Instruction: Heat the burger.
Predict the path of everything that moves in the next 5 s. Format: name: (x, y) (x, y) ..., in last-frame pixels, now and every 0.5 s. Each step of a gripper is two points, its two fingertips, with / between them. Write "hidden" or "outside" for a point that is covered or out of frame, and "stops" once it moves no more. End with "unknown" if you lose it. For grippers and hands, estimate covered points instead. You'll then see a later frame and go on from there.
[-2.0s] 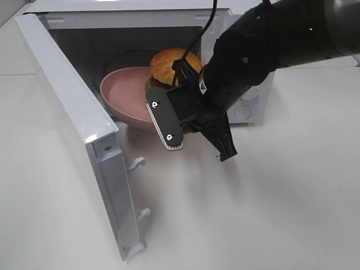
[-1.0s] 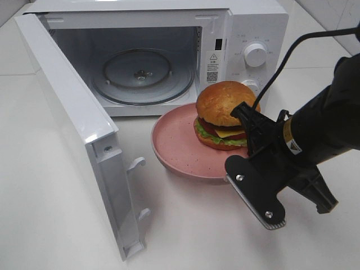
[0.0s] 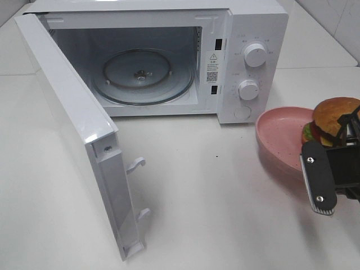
pink plate: (311, 145) (318, 150) (325, 155) (331, 160) stops
burger: (336, 128) (342, 135) (348, 142) (354, 148) stops
right gripper: (345, 160)/(346, 172) (341, 162)/(339, 178) (337, 163)/(331, 185) (333, 164)/(323, 191) (305, 124)/(298, 144) outside outside outside outside outside outside

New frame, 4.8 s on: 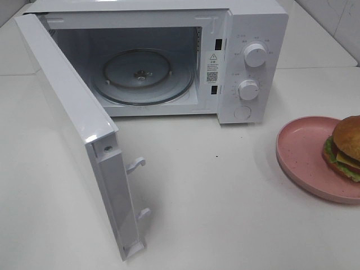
white microwave door: (80, 126) (80, 126) (80, 126) (80, 126) (88, 121) (123, 98) (133, 79) (133, 74) (132, 72) stops
left gripper: outside outside outside outside (34, 91)/(33, 99) (97, 105)/(95, 113) (146, 99)/(144, 107) (185, 90)/(182, 98) (201, 92)/(198, 100) (217, 95)/(213, 101) outside

